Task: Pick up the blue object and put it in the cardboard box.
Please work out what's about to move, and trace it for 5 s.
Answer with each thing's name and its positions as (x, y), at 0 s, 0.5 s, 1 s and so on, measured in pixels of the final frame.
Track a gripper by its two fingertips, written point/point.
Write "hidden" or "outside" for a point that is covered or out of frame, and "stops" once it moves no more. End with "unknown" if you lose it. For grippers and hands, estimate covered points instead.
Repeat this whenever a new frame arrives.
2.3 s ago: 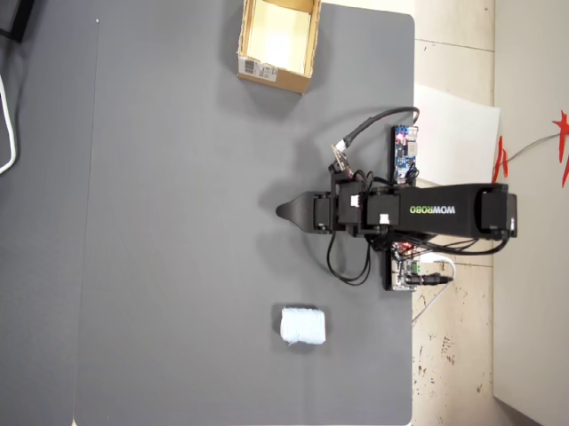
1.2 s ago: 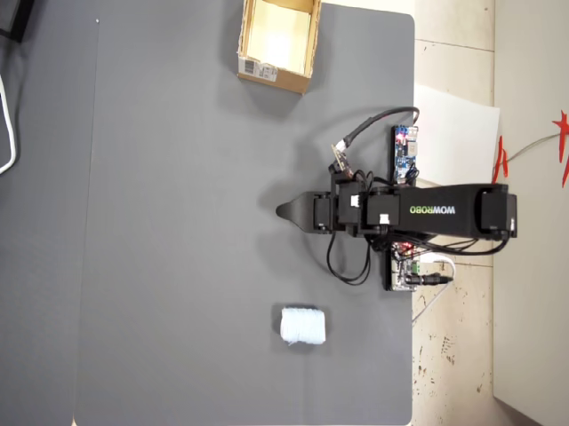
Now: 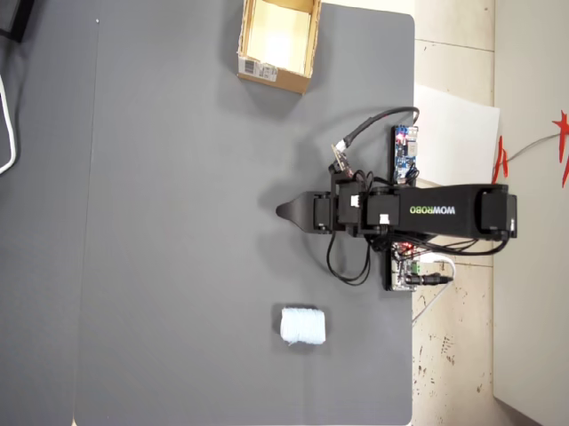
light blue spool of yarn: (303, 326) (303, 326) (303, 326) (303, 326) (303, 326) (303, 326) (303, 323) (291, 315) (278, 282) (268, 233) (265, 183)
black robot gripper: (276, 211)/(280, 211) (276, 206)/(282, 207) (282, 212)/(298, 212) (284, 262)/(308, 250) (292, 305)/(312, 279) (300, 349)/(317, 308) (299, 340)/(311, 309) (283, 331)/(297, 308) (267, 293)/(283, 279) (258, 235)/(272, 232) (257, 176)/(268, 186)

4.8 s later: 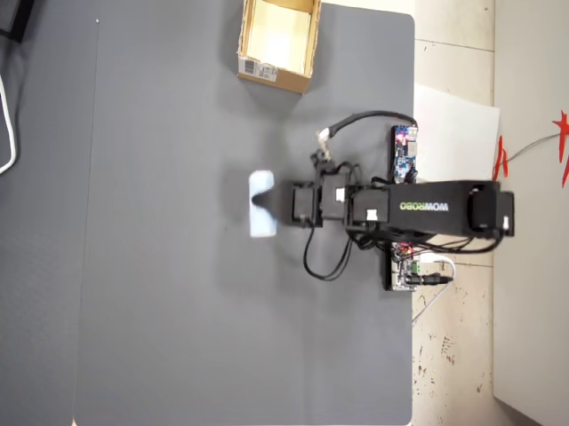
light blue spool of yarn: (262, 204) (269, 152) (270, 96) (276, 42) (276, 34) stops
black robot gripper: (252, 200)/(266, 203) (263, 139)/(272, 160) (269, 73)/(274, 103) (279, 16)/(277, 51) (282, 6)/(280, 41) (280, 3)/(281, 42) (272, 33)/(275, 66) (264, 116)/(270, 132) (266, 189)/(270, 192) (271, 215)/(275, 215) (276, 217)/(279, 217)

